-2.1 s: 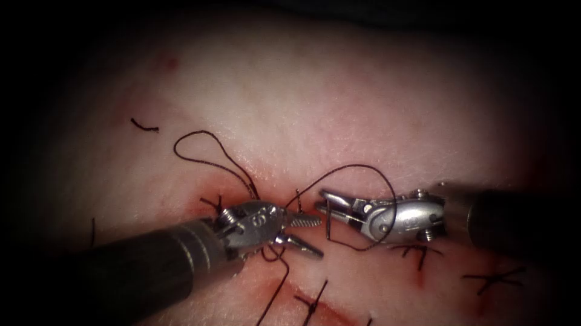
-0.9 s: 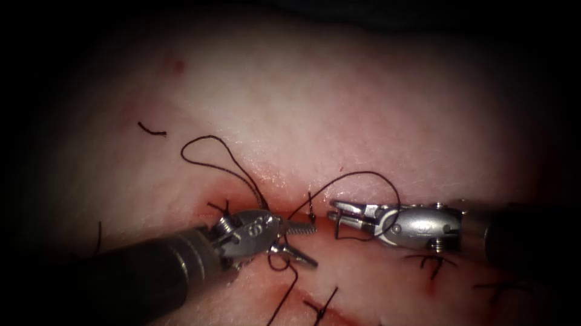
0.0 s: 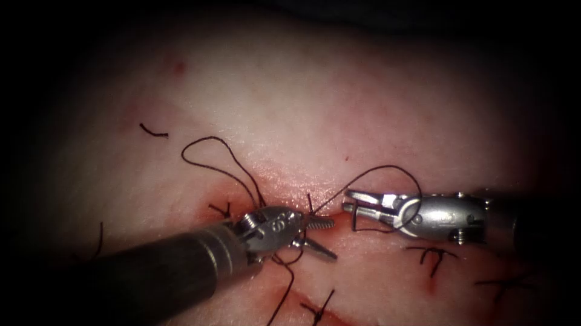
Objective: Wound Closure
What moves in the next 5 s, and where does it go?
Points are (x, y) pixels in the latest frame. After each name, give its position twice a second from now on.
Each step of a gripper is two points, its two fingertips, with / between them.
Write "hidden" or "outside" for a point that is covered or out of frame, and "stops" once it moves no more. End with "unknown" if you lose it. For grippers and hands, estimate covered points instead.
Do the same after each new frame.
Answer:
curved suture needle: (354, 216) (350, 205) (344, 191) (342, 179) (342, 164) (343, 146) (343, 133) (345, 152) (353, 160) (349, 152) (347, 156)
black suture thread: (290, 204) (286, 203) (279, 199) (275, 195) (274, 191) (275, 187) (275, 183) (274, 187) stops
left gripper: (334, 224)/(337, 259) (338, 234)/(341, 269) (340, 239)/(342, 273) (340, 240)/(343, 274) (340, 240)/(344, 276) (340, 241)/(343, 276) (340, 241)/(343, 277) (339, 240)/(340, 276) (336, 241)/(337, 277) (333, 243)/(334, 279) (331, 243)/(332, 280)
right gripper: (345, 193)/(343, 206) (339, 184)/(337, 198) (332, 163)/(331, 177) (327, 148)/(327, 160) (328, 133)/(328, 144) (332, 112)/(331, 123) (335, 97)/(333, 107) (334, 117)/(333, 128) (341, 127)/(340, 139) (339, 118)/(337, 131) (337, 124)/(334, 137)

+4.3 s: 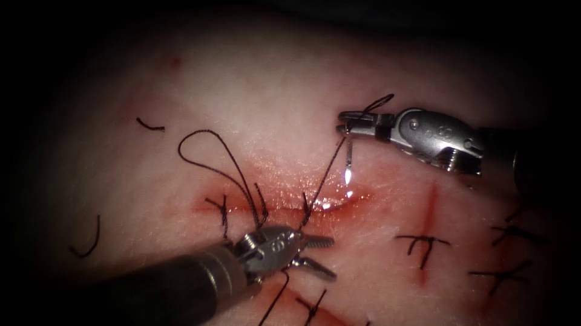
curved suture needle: (350, 151) (348, 155) (346, 158) (344, 161) (342, 194) (338, 223) (333, 223) (331, 222) (332, 202) (333, 182) (336, 174)
black suture thread: (272, 188) (273, 190) (273, 191) (273, 192) (276, 201) (279, 208) (275, 208) (274, 207) (271, 200) (268, 193) (268, 189)
left gripper: (333, 243)/(335, 279) (331, 243)/(333, 280) (330, 243)/(331, 280) (328, 244)/(329, 281) (327, 233)/(328, 268) (327, 223)/(330, 256) (327, 227)/(330, 259) (328, 229)/(330, 261) (331, 229)/(334, 261) (335, 229)/(338, 261) (336, 230)/(339, 262)
right gripper: (340, 116)/(338, 129) (337, 122)/(335, 135) (335, 128)/(333, 141) (333, 134)/(330, 148) (334, 166)/(331, 178) (332, 194)/(329, 205) (326, 198)/(323, 209) (324, 198)/(321, 210) (322, 178)/(320, 190) (321, 158)/(319, 169) (322, 147)/(320, 158)

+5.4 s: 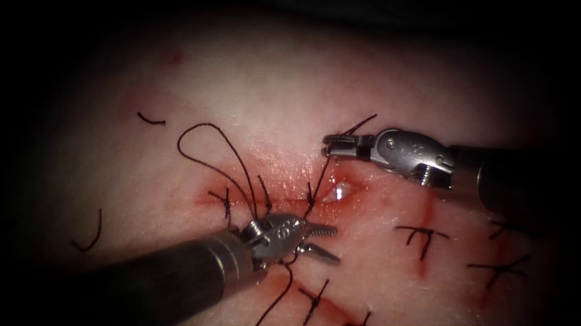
curved suture needle: (340, 169) (338, 137) (342, 144) (346, 152) (342, 183) (346, 214) (341, 212) (329, 213) (319, 216) (311, 217) (304, 220)
black suture thread: (268, 187) (270, 178) (271, 182) (271, 185) (274, 195) (280, 203) (281, 199) (280, 200) (275, 202) (270, 203) (265, 204)
left gripper: (337, 232)/(340, 263) (341, 228)/(343, 259) (340, 236)/(340, 255) (338, 243)/(337, 251) (333, 236)/(331, 243) (334, 222)/(332, 229) (334, 215)/(332, 222) (328, 222)/(325, 229) (320, 227)/(318, 234) (316, 228)/(313, 235) (312, 228)/(309, 235)
right gripper: (323, 139)/(322, 151) (328, 103)/(326, 113) (333, 111)/(330, 122) (338, 118)/(335, 131) (337, 154)/(334, 167) (344, 182)/(340, 193) (337, 183)/(334, 195) (326, 188)/(322, 201) (316, 191)/(312, 204) (309, 192)/(306, 204) (303, 194)/(301, 207)

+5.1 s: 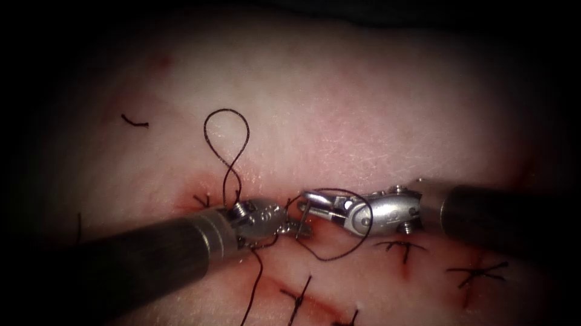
curved suture needle: (302, 220) (316, 230) (327, 237) (327, 236) (326, 228) (324, 220) (332, 225) (340, 230) (348, 235) (339, 226) (337, 239)
black suture thread: (264, 205) (269, 210) (271, 217) (267, 227) (266, 223) (266, 217) (270, 216) stops
left gripper: (311, 228)/(309, 235) (309, 233)/(307, 240) (307, 239)/(305, 245) (306, 245)/(304, 252) (305, 245)/(303, 252) (305, 245)/(303, 252) (310, 246)/(308, 254) (315, 248)/(313, 255) (320, 250)/(319, 257) (337, 245)/(335, 253) (327, 247)/(325, 254)
right gripper: (302, 195)/(300, 207) (311, 192)/(306, 214) (322, 193)/(315, 226) (338, 208)/(333, 249) (341, 204)/(333, 243) (332, 197)/(325, 235) (332, 202)/(327, 230) (332, 207)/(329, 226) (331, 212)/(330, 222) (323, 206)/(322, 219) (322, 220)/(321, 233)

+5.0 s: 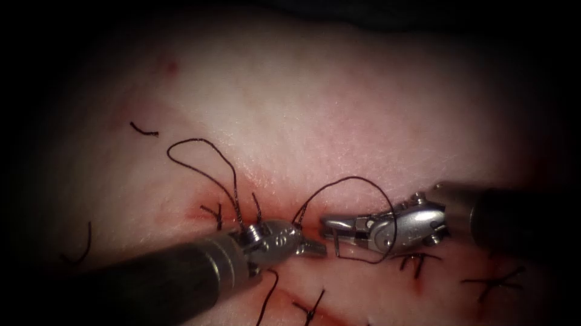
curved suture needle: (337, 239) (339, 218) (338, 197) (332, 183) (331, 173) (330, 188) (328, 220) (332, 218) (336, 207) (338, 206) (337, 212)
black suture thread: (273, 214) (273, 206) (271, 198) (268, 191) (268, 185) (265, 189) (261, 198) (267, 194) (273, 187) stops
left gripper: (327, 247)/(325, 254) (332, 249)/(330, 256) (335, 250)/(333, 257) (332, 249)/(330, 256) (330, 248)/(328, 256) (326, 246)/(324, 253) (319, 243)/(318, 250) (319, 238)/(317, 246) (328, 226)/(323, 251) (344, 215)/(333, 257) (355, 224)/(348, 254)
right gripper: (322, 220)/(321, 233) (323, 193)/(322, 207) (321, 168)/(320, 182) (317, 157)/(316, 169) (317, 151)/(317, 161) (316, 164)/(317, 174) (315, 191)/(317, 202) (342, 199)/(350, 210) (383, 177)/(395, 185) (388, 177)/(402, 184) (386, 184)/(399, 191)

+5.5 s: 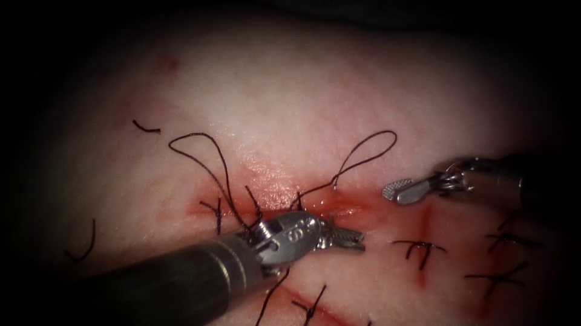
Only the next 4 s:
curved suture needle: (335, 220) (332, 174) (330, 129) (327, 83) (336, 127) (345, 170) (352, 197) (354, 197) (357, 197)
black suture thread: (269, 193) (269, 197) (269, 202) (270, 206) (271, 199) (272, 193) (273, 188) stops
left gripper: (364, 237)/(364, 249) (361, 193)/(361, 208) (358, 150)/(359, 166) (355, 106)/(356, 125) (363, 158)/(362, 176) (371, 210)/(369, 227) (377, 241)/(374, 258) (379, 243)/(377, 259) (382, 244)/(379, 260)
right gripper: (383, 191)/(397, 199) (379, 201)/(392, 209) (375, 210)/(388, 219) (370, 220)/(383, 229) (361, 208)/(374, 216) (352, 195)/(364, 203) (343, 186)/(356, 194) (337, 182)/(349, 191) (331, 180)/(344, 191)

